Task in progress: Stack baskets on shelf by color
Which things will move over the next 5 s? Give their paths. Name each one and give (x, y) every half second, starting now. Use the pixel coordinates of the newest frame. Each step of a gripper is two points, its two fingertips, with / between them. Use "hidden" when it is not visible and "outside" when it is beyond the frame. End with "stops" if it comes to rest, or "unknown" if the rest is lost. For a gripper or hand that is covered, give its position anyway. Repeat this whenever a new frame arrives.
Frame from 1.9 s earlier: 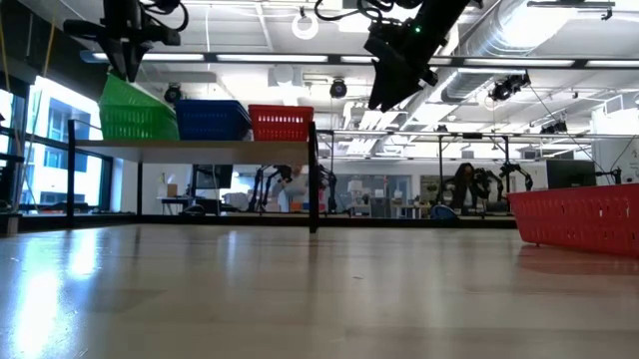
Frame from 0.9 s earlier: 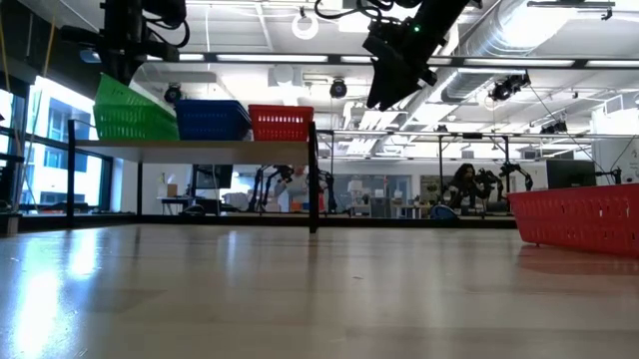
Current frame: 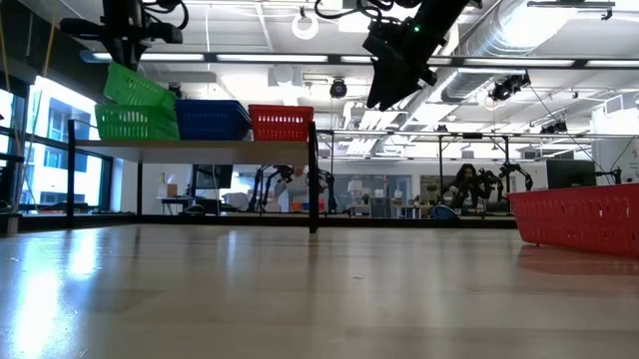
green plastic basket: (140, 91) (139, 96) (138, 102) (137, 108) (135, 116) (135, 118) (135, 118) (135, 118) (136, 117) stops
robot's left gripper: (130, 81)/(130, 81) (129, 81)/(130, 81) (125, 97)/(126, 97) (118, 97)/(122, 98) (116, 96)/(125, 98) (115, 84)/(125, 85) (93, 95)/(104, 99) (99, 103)/(110, 107) (103, 109)/(111, 112) (108, 109)/(114, 112) (118, 102)/(124, 104)

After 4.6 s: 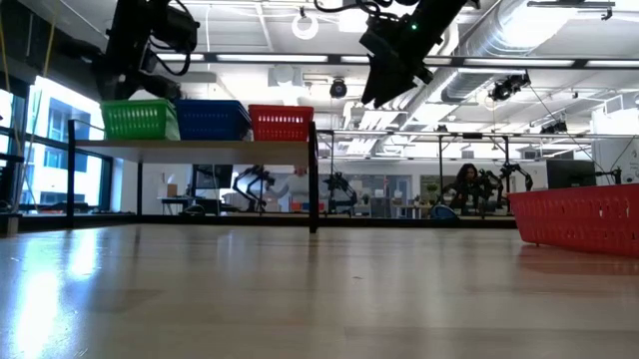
robot's left gripper: (108, 109)/(114, 112) (123, 99)/(129, 102) (123, 99)/(129, 101) (127, 102)/(133, 103) (129, 108)/(135, 110) (126, 111)/(131, 113) (125, 113)/(125, 113) (122, 113)/(122, 113) (116, 111)/(116, 111) (119, 110)/(119, 110) (124, 97)/(124, 97)
robot's right gripper: (364, 104)/(374, 107) (364, 104)/(374, 106) (364, 104)/(374, 106) (364, 104)/(373, 107) (364, 104)/(373, 107) (365, 105)/(375, 108) (365, 105)/(375, 108) (365, 105)/(375, 108) (365, 105)/(375, 107) (364, 104)/(374, 107) (372, 109)/(385, 116)

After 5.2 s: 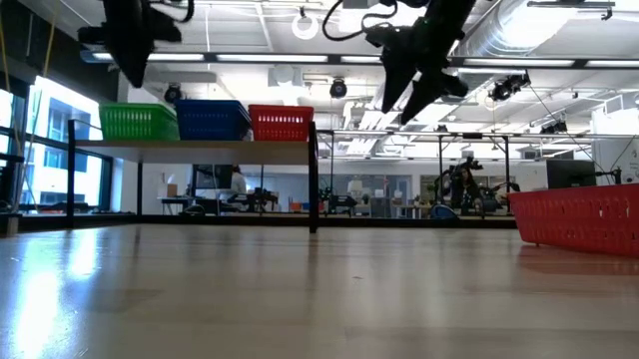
red plastic basket: (591, 218) (591, 218) (591, 218) (591, 218) (591, 218) (591, 218) (591, 218) (583, 217) (527, 171) (436, 104) (368, 61)
robot's left gripper: (136, 89)/(136, 89) (159, 45)/(159, 45) (167, 27)/(167, 27) (178, 10)/(178, 10) (178, 7)/(178, 7) (177, 12)/(179, 6) (183, 23)/(186, 13) stops
robot's right gripper: (385, 114)/(401, 123) (444, 119)/(461, 124) (523, 115)/(538, 112) (591, 138)/(606, 130) (605, 149)/(628, 149) (617, 174)/outside (632, 204)/outside outside (577, 173)/(577, 173) (467, 112)/(467, 112) (390, 77)/(390, 77)

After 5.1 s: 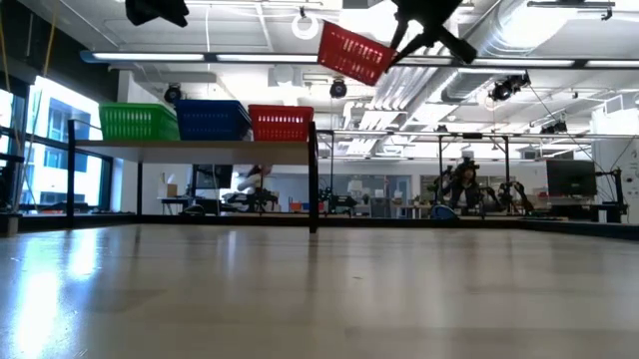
red plastic basket: (355, 53) (357, 33) (327, 45) (297, 57) (283, 77) (283, 85) (285, 91) (286, 95) (286, 97) (284, 104) (280, 115)
robot's right gripper: (383, 71)/(383, 71) (377, 50)/(377, 50) (351, 41)/(351, 41) (317, 69)/(317, 69) (303, 92)/(303, 92) (309, 105)/(309, 105) (311, 111)/(311, 111) (310, 111)/(310, 111) (308, 109)/(308, 109) (306, 107)/(312, 112) (316, 93)/(323, 99)

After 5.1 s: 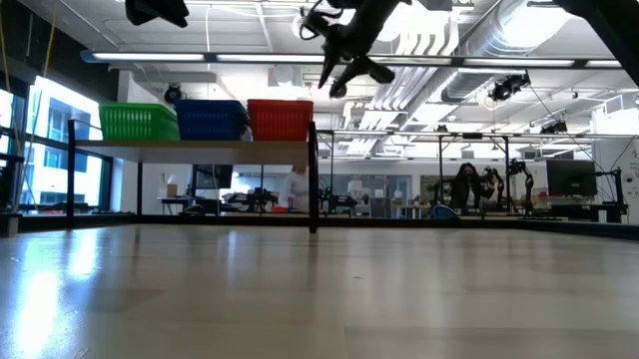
robot's left gripper: (186, 26)/(187, 18) (170, 38)/(172, 30) (159, 63)/(162, 56) (170, 65)/(173, 56) (168, 58)/(172, 48) (161, 51)/(166, 39) (155, 53)/(160, 40) (156, 60)/(161, 49) (156, 60)/(161, 49) (149, 54)/(153, 41) (149, 54)/(154, 41)
robot's right gripper: (320, 89)/(328, 95) (358, 81)/(367, 85) (411, 89)/(419, 90) (484, 87)/(494, 90) (572, 76)/(584, 79) outside outside outside outside outside outside

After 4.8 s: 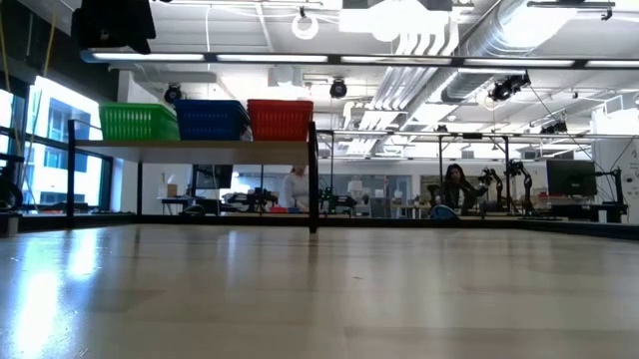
green plastic basket: hidden hidden (617, 171) (433, 97) (379, 78) (355, 103) (330, 129) (297, 137) (273, 138) (262, 123) (258, 110)
robot's left gripper: (149, 54)/(153, 41) (149, 54)/(154, 41) (148, 59)/(157, 38) (164, 68)/(179, 42) (201, 76)/(214, 52) (232, 66)/(244, 39) (231, 66)/(244, 38) (216, 93)/(229, 66) (215, 115)/(231, 91) (211, 127)/(226, 108) (220, 120)/(225, 114)
robot's right gripper: outside outside (633, 151)/(633, 151) (477, 103)/(477, 103) (424, 84)/(424, 84) (410, 101)/(410, 101) (381, 128)/(381, 128) (344, 132)/(344, 132) (326, 134)/(326, 134) (317, 108)/(317, 108) (319, 99)/(319, 99)

